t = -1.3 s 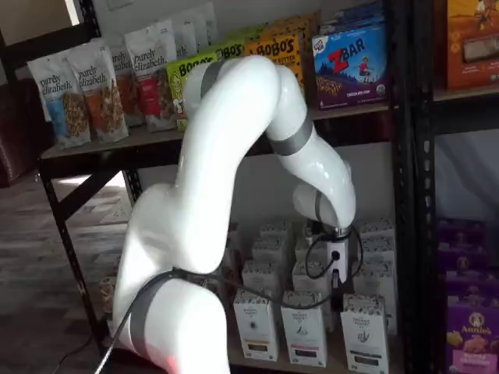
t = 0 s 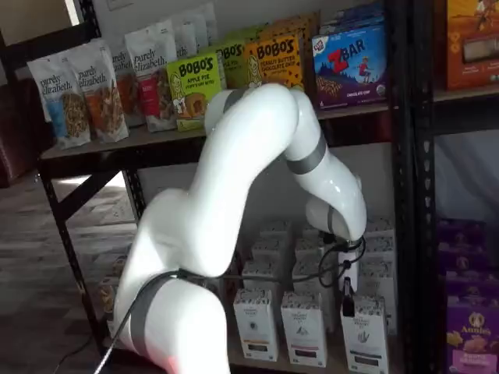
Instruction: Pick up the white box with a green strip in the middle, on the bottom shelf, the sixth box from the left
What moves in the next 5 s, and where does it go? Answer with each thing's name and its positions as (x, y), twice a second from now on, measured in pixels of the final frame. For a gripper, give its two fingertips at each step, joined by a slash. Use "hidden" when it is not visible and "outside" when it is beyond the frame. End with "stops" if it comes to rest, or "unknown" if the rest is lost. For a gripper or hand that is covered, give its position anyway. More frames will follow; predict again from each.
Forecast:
white box with green strip: (365, 334) (365, 334) (365, 334) (365, 334) (365, 335) (365, 335) (365, 336) (362, 340) (352, 344) (342, 343) (332, 333)
gripper: (348, 310)/(349, 285) (352, 313)/(352, 288) (355, 318)/(355, 293) (357, 325)/(357, 300) (357, 328)/(357, 303) (358, 325)/(358, 306) (358, 323)/(359, 307) (356, 326)/(356, 309) (345, 329)/(345, 312) (335, 328)/(336, 310) (324, 318)/(325, 300)

